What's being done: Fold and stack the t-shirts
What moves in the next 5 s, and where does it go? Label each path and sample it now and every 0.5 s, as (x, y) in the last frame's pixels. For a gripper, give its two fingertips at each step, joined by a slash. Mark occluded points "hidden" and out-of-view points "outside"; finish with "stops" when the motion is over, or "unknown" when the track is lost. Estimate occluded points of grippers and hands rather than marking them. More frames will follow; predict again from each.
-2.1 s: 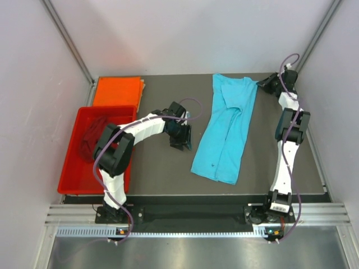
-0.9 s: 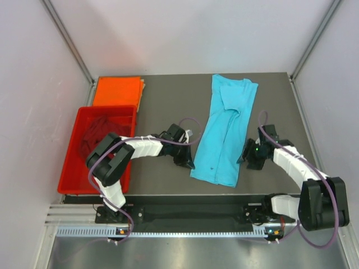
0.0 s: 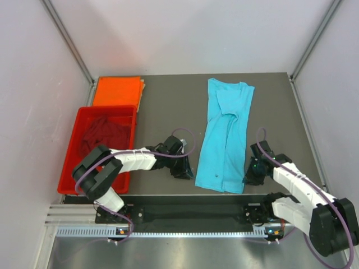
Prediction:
robot's left gripper: (190, 178)/(193, 178) (196, 182)/(199, 181) (203, 185)/(203, 185) (197, 185)/(202, 184) (181, 148)/(186, 146) (172, 148)/(176, 147) (174, 152)/(179, 150) (175, 154)/(179, 153) stops
robot's right gripper: (244, 181)/(246, 182) (243, 181)/(248, 184) (246, 182)/(246, 182) (247, 179)/(251, 180) (235, 112)/(240, 112) (218, 94)/(222, 94) (216, 96)/(220, 96) (217, 94)/(217, 93) (215, 91)/(216, 91) (212, 91)/(212, 91) (210, 93)/(210, 93)

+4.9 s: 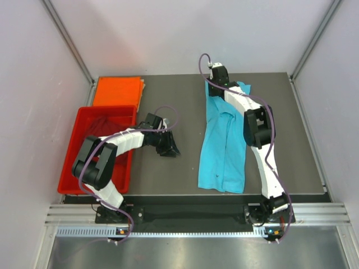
robot's left gripper: (176, 156)/(180, 154) (176, 156)/(180, 154) (177, 156)/(182, 154) (188, 167)/(193, 165) (195, 174)/(200, 173) (202, 177)/(202, 177) (203, 177)/(203, 177) (203, 177)/(203, 177) (202, 177)/(202, 177) (202, 177)/(202, 177) (199, 178)/(199, 178)
robot's right gripper: (210, 93)/(210, 93) (209, 94)/(209, 94) (206, 99)/(212, 98) (208, 92)/(213, 92) (206, 99)/(210, 99) (202, 97)/(202, 97) (200, 95)/(200, 95) (201, 93)/(203, 93) (204, 97)/(207, 97) (204, 96)/(204, 96) (200, 92)/(200, 92)

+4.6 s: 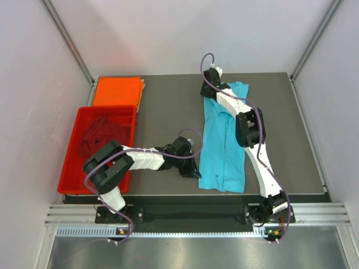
robot's left gripper: (200, 177)/(200, 177) (199, 178)/(199, 178) (200, 178)/(200, 178) (200, 178)/(200, 178) (200, 178)/(200, 178) (198, 179)/(198, 179) (198, 180)/(198, 180) (188, 181)/(194, 180) (183, 188)/(189, 187) (189, 187)/(196, 185) (195, 183)/(200, 182)
robot's right gripper: (202, 94)/(202, 94) (200, 91)/(200, 91) (201, 93)/(203, 94) (202, 99)/(205, 99) (204, 103)/(206, 103) (205, 100)/(205, 100) (200, 98)/(200, 98) (199, 100)/(207, 102) (230, 150)/(238, 153) (238, 176)/(245, 180) (238, 181)/(244, 184)

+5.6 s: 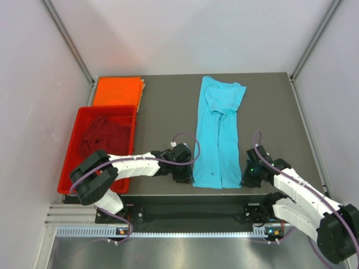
robot's left gripper: (189, 182)/(193, 182) (193, 184)/(195, 184) (190, 186)/(190, 186) (189, 188)/(192, 187) (187, 188)/(192, 188) (189, 187)/(189, 187) stops
robot's right gripper: (242, 184)/(242, 184) (241, 184)/(241, 184) (241, 185)/(241, 185) (238, 189)/(238, 189) (238, 189)/(238, 189) (238, 190)/(238, 190) (239, 193)/(239, 193) stops

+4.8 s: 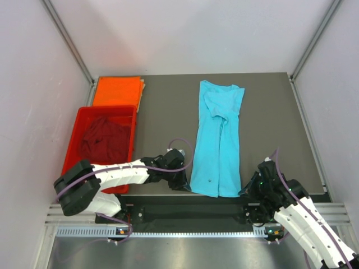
robot's left gripper: (190, 190)/(190, 190) (193, 189)/(193, 189) (192, 189)/(192, 189) (186, 189)/(191, 188) (203, 159)/(209, 158) (225, 178)/(229, 178) (229, 181)/(233, 181) (231, 182)/(234, 182) (221, 174)/(226, 174) (184, 172)/(191, 171) (186, 183)/(193, 182)
robot's right gripper: (240, 194)/(240, 194) (240, 193)/(240, 193) (240, 193)/(240, 193) (239, 189)/(245, 193) (235, 132)/(244, 135) (241, 102)/(246, 105) (240, 91)/(241, 92) (235, 85)/(235, 85) (245, 84)/(248, 89) (254, 112)/(260, 118) (245, 180)/(252, 185)

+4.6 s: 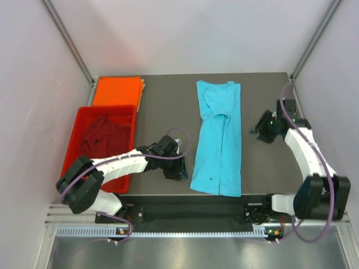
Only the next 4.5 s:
turquoise t-shirt: (219, 140) (219, 140) (219, 140) (219, 140) (219, 140) (219, 140) (219, 140) (219, 142) (220, 141) (219, 130)
robot's left gripper: (181, 179)/(188, 179) (188, 185)/(194, 184) (193, 190)/(194, 190) (194, 192)/(194, 192) (197, 197)/(197, 197) (188, 184)/(196, 183) (193, 188)/(193, 188) (196, 194)/(196, 194) (197, 192)/(197, 192) (202, 160)/(202, 160)
robot's right gripper: (251, 132)/(258, 138) (244, 182)/(251, 188) (239, 193)/(246, 198) (239, 194)/(239, 194) (240, 193)/(240, 193) (241, 193)/(241, 193) (241, 192)/(241, 193) (242, 194)/(242, 194) (242, 192)/(242, 192) (234, 164)/(234, 164)

